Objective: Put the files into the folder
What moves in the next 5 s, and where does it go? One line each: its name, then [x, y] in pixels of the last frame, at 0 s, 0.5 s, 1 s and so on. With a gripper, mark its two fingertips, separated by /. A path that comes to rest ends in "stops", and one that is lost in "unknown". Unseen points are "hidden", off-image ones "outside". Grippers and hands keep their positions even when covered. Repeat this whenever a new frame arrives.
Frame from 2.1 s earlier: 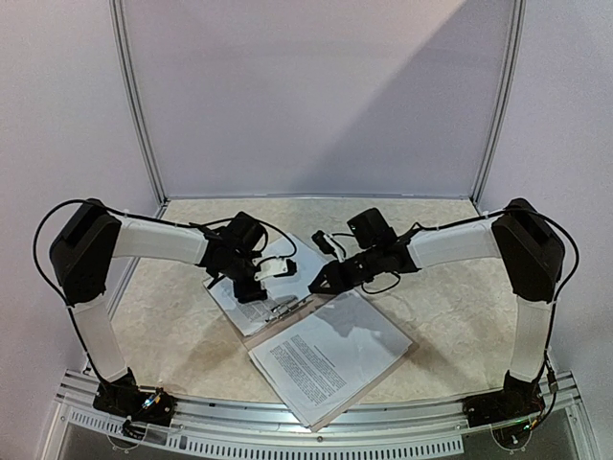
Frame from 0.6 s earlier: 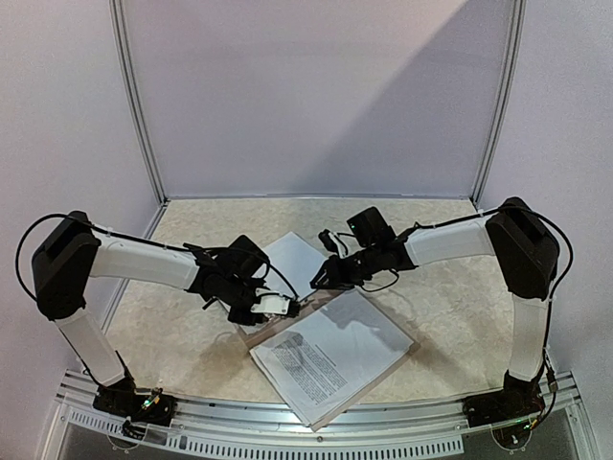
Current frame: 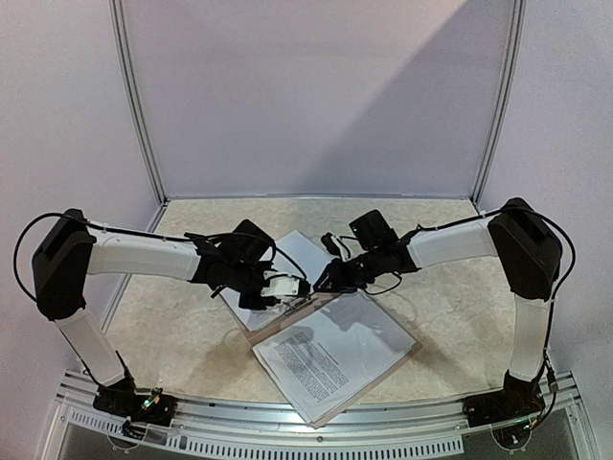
robot's left gripper: [280, 289]/[278, 303] [307, 266]/[307, 280] [270, 246]/[276, 260] [268, 269]/[273, 282] [270, 278]/[275, 291] stops
robot's right gripper: [315, 289]/[321, 289] [340, 279]/[347, 280] [313, 273]/[319, 272] [309, 289]/[311, 288] [308, 285]/[312, 284] [306, 285]/[307, 284] [308, 285]/[308, 285] [315, 289]/[315, 289] [314, 292]/[315, 292] stops

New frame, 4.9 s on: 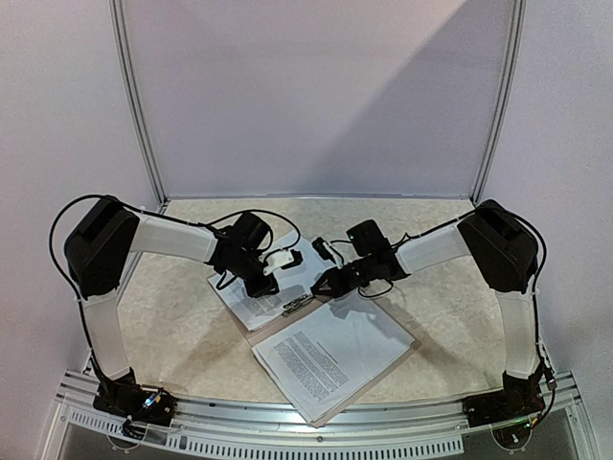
brown folder with metal clip: [311, 325] [310, 325] [309, 326] [306, 327] [303, 328] [303, 329] [303, 329] [299, 331] [293, 335] stops
stack of white printed papers: [272, 280] [273, 279] [275, 278] [283, 276] [288, 275] [288, 275] [288, 275] [294, 276] [303, 277] stops
robot's left gripper: [272, 279]/[277, 293] [273, 279]/[277, 293] [274, 278]/[278, 291] [274, 277]/[279, 291] [277, 275]/[283, 288] [280, 276]/[285, 294] [291, 292]/[288, 317] [292, 304]/[291, 317] [293, 305]/[293, 313] [295, 310]/[295, 315] [296, 310]/[296, 315]
robot's right gripper: [315, 294]/[315, 294] [316, 297]/[316, 297] [316, 297]/[316, 297] [316, 300]/[317, 300] [318, 303]/[318, 303] [319, 306]/[319, 306] [318, 305]/[318, 305] [318, 309]/[319, 309] [320, 313]/[320, 313] [323, 316]/[323, 316] [327, 325]/[327, 325]

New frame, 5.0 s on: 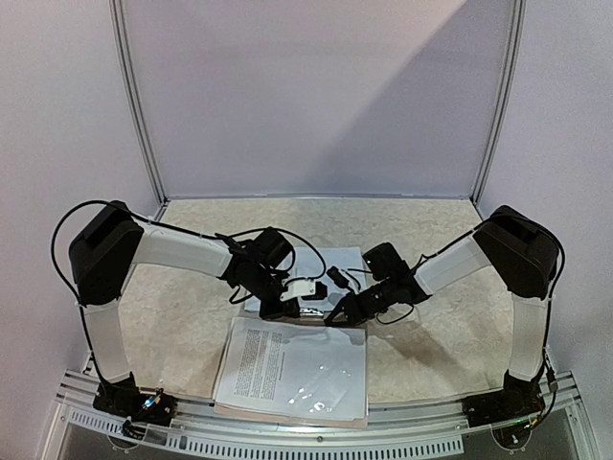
brown folder with metal clip: [296, 337] [294, 336] [292, 335] [292, 335] [293, 335] [295, 335] [297, 335] [297, 333] [291, 324] [281, 305] [281, 305]
stack of white printed papers: [306, 279] [305, 278] [304, 277] [304, 277] [304, 277] [304, 277] [305, 277] [306, 276] [305, 269] [291, 254] [291, 254]
robot's left gripper: [296, 310]/[296, 315] [294, 308]/[294, 318] [294, 290]/[293, 305] [196, 316]/[198, 340] [209, 329]/[207, 354] [224, 339]/[220, 364] [227, 341]/[222, 366] [229, 340]/[223, 366] [220, 316]/[216, 343] [194, 308]/[189, 336] [196, 334]/[191, 364]
robot's right gripper: [327, 325]/[327, 325] [330, 325]/[331, 325] [328, 298]/[335, 295] [331, 291]/[346, 280] [372, 350]/[390, 349] [369, 390]/[384, 394] [356, 406]/[373, 412] [347, 406]/[364, 412] [332, 388]/[348, 395] [309, 306]/[330, 299] [281, 274]/[297, 257]

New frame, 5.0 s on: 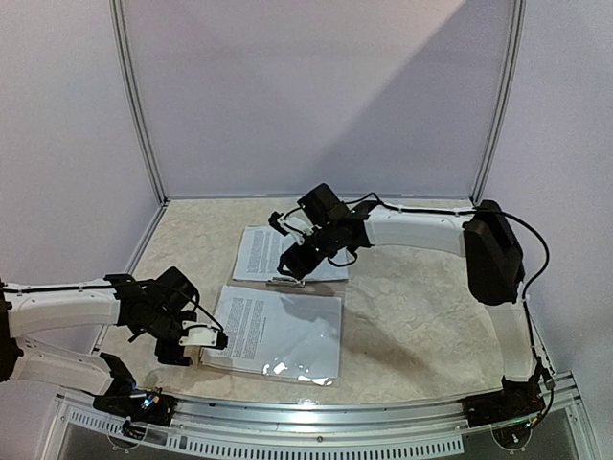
brown folder with metal clip: [281, 305] [286, 309] [306, 322] [332, 338] [343, 343] [343, 343] [343, 340] [341, 330] [341, 318] [348, 303] [351, 298]
stack of white printed papers: [291, 254] [301, 258] [339, 277] [390, 312] [407, 328] [406, 326] [402, 317] [400, 309] [399, 301] [403, 295] [405, 292]
robot's left gripper: [195, 333]/[190, 363] [205, 325]/[203, 358] [196, 280]/[203, 312] [207, 271]/[214, 302] [196, 298]/[202, 330] [196, 309]/[201, 341] [195, 311]/[200, 342] [199, 286]/[209, 320] [218, 258]/[235, 285] [234, 288]/[244, 293] [251, 303]/[259, 305]
robot's right gripper: [280, 271]/[297, 255] [289, 291]/[301, 275] [326, 312]/[342, 300] [349, 354]/[371, 341] [342, 314]/[353, 307] [347, 321]/[352, 318] [347, 320]/[349, 319] [346, 312]/[347, 312] [350, 289]/[351, 289] [359, 275]/[359, 275] [359, 272]/[360, 272]

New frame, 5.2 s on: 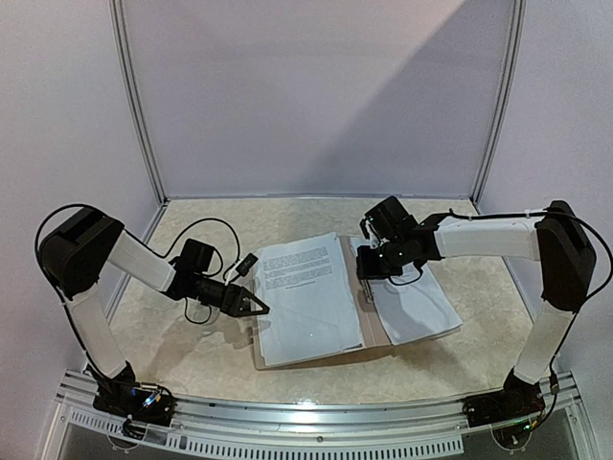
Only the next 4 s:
brown folder with metal clip: [351, 298] [361, 301] [366, 296] [368, 292] [362, 298] [355, 305] stops
stack of white printed papers: [405, 291] [413, 298] [415, 299] [414, 299] [392, 302] [369, 306] [357, 308] stops
robot's left gripper: [263, 307]/[268, 310] [267, 292]/[269, 294] [272, 281]/[275, 283] [282, 264]/[285, 268] [297, 228]/[299, 240] [396, 279]/[394, 303] [369, 209]/[380, 243] [197, 232]/[222, 253] [159, 257]/[186, 270]
robot's right gripper: [359, 272]/[359, 272] [350, 284]/[362, 284] [428, 246]/[429, 246] [453, 277]/[453, 277] [417, 290]/[417, 290] [420, 289]/[420, 289] [447, 258]/[450, 258] [449, 281]/[474, 284] [464, 281]/[494, 287]

